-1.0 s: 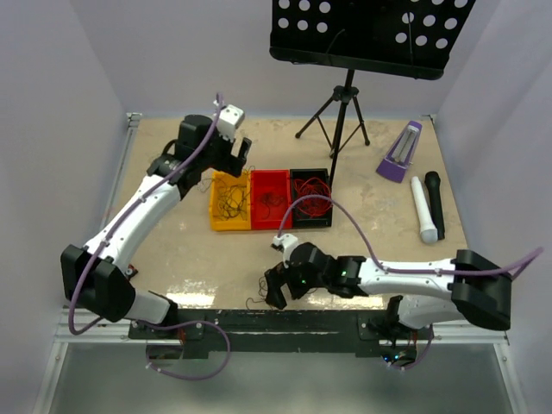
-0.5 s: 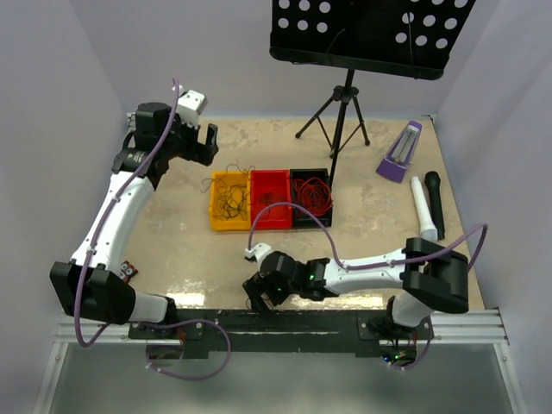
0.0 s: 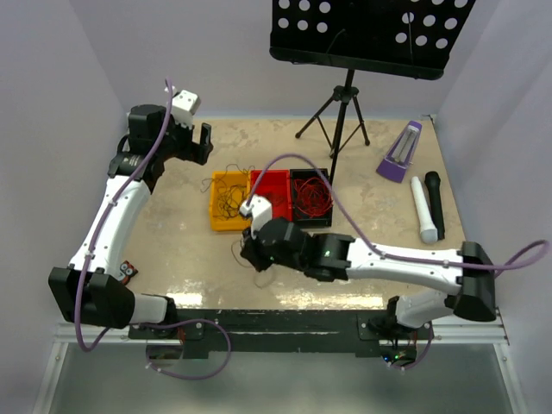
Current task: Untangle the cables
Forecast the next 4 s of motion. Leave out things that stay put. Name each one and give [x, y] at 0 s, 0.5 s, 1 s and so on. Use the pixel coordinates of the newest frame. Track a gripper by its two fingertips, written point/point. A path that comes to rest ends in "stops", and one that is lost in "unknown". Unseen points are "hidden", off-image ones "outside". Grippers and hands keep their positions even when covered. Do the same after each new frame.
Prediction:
thin black cable: [244, 254] [256, 162] [259, 156] [260, 155] [260, 162] [266, 190] [270, 200] stops
robot's left gripper: [183, 135]/[212, 146] [179, 136]/[208, 148] [176, 137]/[207, 149] [174, 138]/[205, 149] [173, 139]/[204, 150] [173, 140]/[204, 152] [172, 140]/[203, 152] [171, 141]/[202, 153] [171, 168]/[201, 176]
robot's right gripper: [244, 251]/[244, 251] [251, 158]/[251, 158] [263, 150]/[263, 150] [260, 153]/[260, 153] [260, 160]/[260, 160] [259, 183]/[259, 183] [264, 195]/[265, 195] [250, 181]/[277, 176] [277, 180]/[304, 174]

